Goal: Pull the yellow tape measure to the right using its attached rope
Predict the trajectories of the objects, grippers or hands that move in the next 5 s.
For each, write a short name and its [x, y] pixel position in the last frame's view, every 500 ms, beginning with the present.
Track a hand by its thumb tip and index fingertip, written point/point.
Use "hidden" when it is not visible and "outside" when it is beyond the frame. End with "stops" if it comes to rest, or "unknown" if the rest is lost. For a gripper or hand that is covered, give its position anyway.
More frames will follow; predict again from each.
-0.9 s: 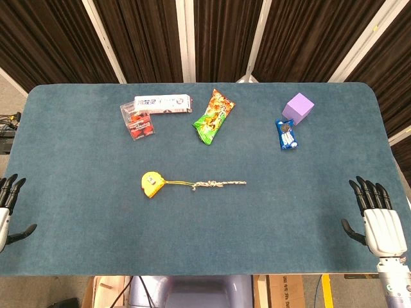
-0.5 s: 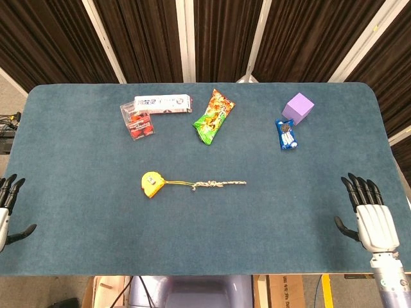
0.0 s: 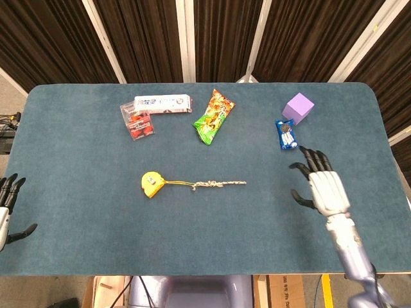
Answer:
yellow tape measure: [152, 184] [152, 184] [152, 184] [152, 184] [152, 184] [154, 184] [164, 184] [191, 185] [228, 184] [271, 181] [290, 180]
beige knotted rope: [218, 184] [218, 184] [218, 184] [218, 184] [218, 184] [221, 182] [233, 179] [259, 175] [297, 169] [340, 160] [358, 165]
right robot hand: [293, 190]/[290, 167] [254, 187]/[252, 175] [246, 186]/[245, 179] [243, 185]/[242, 181] [243, 183]/[243, 181] [247, 182]/[247, 179] [260, 179]/[260, 176] [286, 173]/[287, 170] [325, 164]/[327, 162] [369, 154]/[372, 152] [393, 152]/[400, 142]

